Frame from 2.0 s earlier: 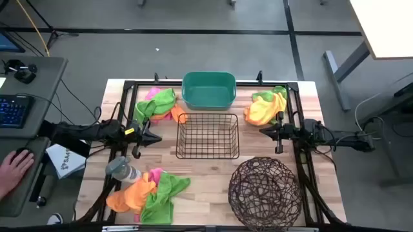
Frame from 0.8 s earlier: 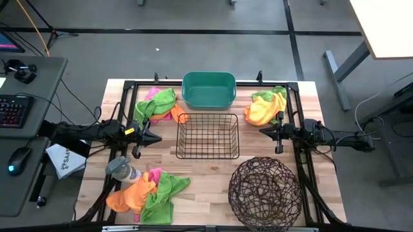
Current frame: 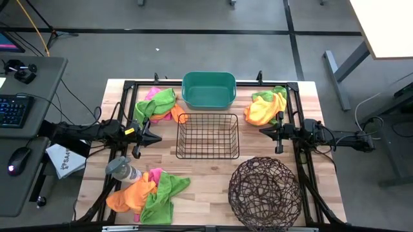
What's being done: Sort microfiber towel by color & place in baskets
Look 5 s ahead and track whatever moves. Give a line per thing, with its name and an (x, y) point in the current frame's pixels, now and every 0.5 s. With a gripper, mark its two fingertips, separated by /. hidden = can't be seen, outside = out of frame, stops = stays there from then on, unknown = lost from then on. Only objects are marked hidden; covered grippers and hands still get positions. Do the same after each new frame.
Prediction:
orange towel: (265, 110) (265, 110) (265, 110) (265, 110) (265, 110) (265, 110) (264, 109) (261, 109) (265, 77) (232, 69) (209, 80)
robot's right gripper: (259, 131)/(259, 131) (259, 131)/(259, 131) (259, 131)/(259, 131) (261, 129)/(261, 129) (269, 96)/(269, 96) (275, 110)/(278, 109) (269, 111)/(279, 117) (271, 108)/(274, 109) (276, 61)/(276, 61) (229, 55)/(229, 55) (221, 57)/(221, 57)

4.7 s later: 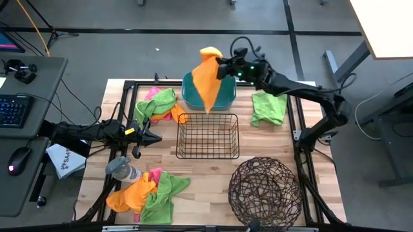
orange towel: (208, 77) (210, 82) (212, 87) (214, 92) stops
green towel: (269, 106) (269, 106) (269, 106) (269, 106) (269, 106) (269, 106) (269, 106) (269, 107) (256, 100) (227, 105) (213, 136)
robot's right gripper: (218, 59)/(218, 59) (217, 62)/(217, 62) (216, 62)/(216, 62) (216, 80)/(216, 80) (215, 92)/(218, 91) (230, 100)/(237, 92) (263, 111)/(274, 109) (264, 112)/(275, 113) (265, 98)/(266, 98) (235, 115)/(235, 115) (219, 144)/(219, 142)

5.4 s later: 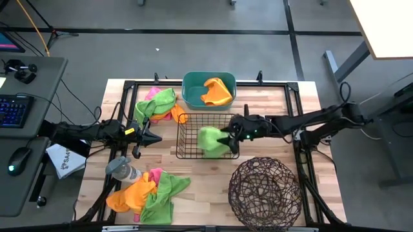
green towel: (155, 106) (155, 106) (155, 106) (155, 106) (155, 106) (155, 106) (155, 106) (155, 106) (156, 96) (172, 88) (203, 110)
robot's left gripper: (162, 140)/(162, 140) (162, 140)/(162, 140) (162, 140)/(162, 140) (162, 140)/(162, 140) (148, 119)/(148, 119) (159, 98)/(159, 98) (159, 94)/(164, 99) (154, 101)/(160, 105) (156, 99)/(156, 99) (158, 75)/(158, 75) (203, 119)/(203, 119)
robot's right gripper: (218, 140)/(221, 131) (217, 139)/(222, 129) (230, 146)/(238, 137) (246, 145)/(251, 139) (237, 138)/(239, 135) (237, 110)/(240, 109) (237, 110)/(239, 108) (239, 115)/(241, 113) (239, 114)/(240, 111) (248, 90)/(248, 88) (248, 88)/(249, 86)

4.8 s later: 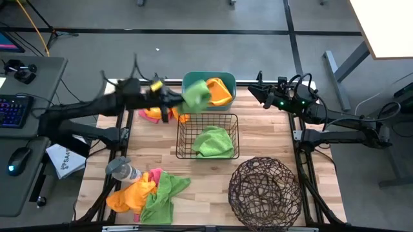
green towel: (196, 97) (214, 130) (210, 136) (208, 140) stops
orange towel: (164, 109) (164, 109) (164, 109) (164, 109) (164, 108) (165, 106) (175, 88) (198, 68) (212, 70) (206, 90) (204, 97)
robot's left gripper: (189, 98)/(189, 98) (208, 123)/(208, 124) (202, 130)/(204, 138) (166, 99)/(173, 106) (162, 99)/(168, 105) (166, 101)/(169, 106) (166, 72)/(166, 72) (200, 49)/(200, 49) (206, 47)/(206, 47) (205, 81)/(205, 81) (193, 84)/(196, 87)
robot's right gripper: (249, 88)/(249, 86) (247, 92)/(248, 90) (247, 95)/(247, 91) (247, 95)/(247, 91) (246, 91)/(247, 88) (247, 89)/(248, 86) (253, 85)/(254, 82) (262, 83)/(262, 79) (262, 83)/(262, 79) (263, 81)/(263, 77) (253, 83)/(254, 80)

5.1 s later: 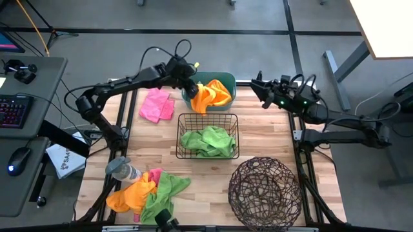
pink towel: (157, 106) (157, 106) (157, 106) (157, 106) (157, 106) (157, 106) (157, 106) (159, 110) (170, 101) (209, 126) (252, 162)
robot's left gripper: (192, 81)/(196, 85) (197, 96)/(200, 101) (202, 94)/(202, 94) (204, 87)/(204, 87) (176, 82)/(177, 83) (153, 103)/(160, 108) (155, 106)/(163, 111) (160, 113)/(161, 113) (165, 100)/(165, 100) (209, 121)/(209, 121) (258, 157)/(258, 157)
robot's right gripper: (251, 84)/(252, 81) (249, 83)/(251, 81) (248, 84)/(250, 81) (248, 84)/(250, 81) (248, 85)/(250, 82) (248, 85)/(250, 82) (248, 85)/(250, 83) (248, 85)/(249, 83) (247, 86)/(249, 84) (249, 95)/(246, 93) (267, 95)/(263, 90)

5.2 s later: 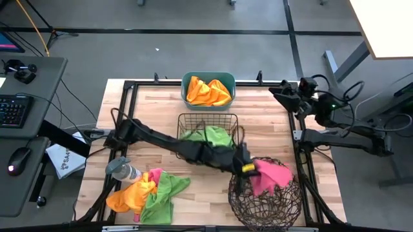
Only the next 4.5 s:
pink towel: (269, 176) (252, 191) stops
orange towel: (132, 195) (132, 195) (132, 195) (132, 195) (132, 195) (132, 195) (158, 159) (190, 115) (204, 96) (212, 84)
robot's left gripper: (263, 173)/(263, 173) (257, 181)/(257, 189) (221, 173)/(222, 183) (161, 185)/(165, 193) (150, 182)/(154, 191) (147, 182)/(150, 189) (151, 182)/(151, 182) (176, 111)/(176, 111) (210, 48)/(210, 48) (218, 46)/(218, 46)
robot's right gripper: (274, 94)/(269, 89) (275, 95)/(270, 90) (273, 95)/(269, 90) (268, 96)/(264, 92) (261, 97)/(258, 93) (261, 97)/(258, 93) (260, 98)/(258, 94) (261, 97)/(258, 93) (261, 92)/(258, 88) (261, 92)/(258, 88)

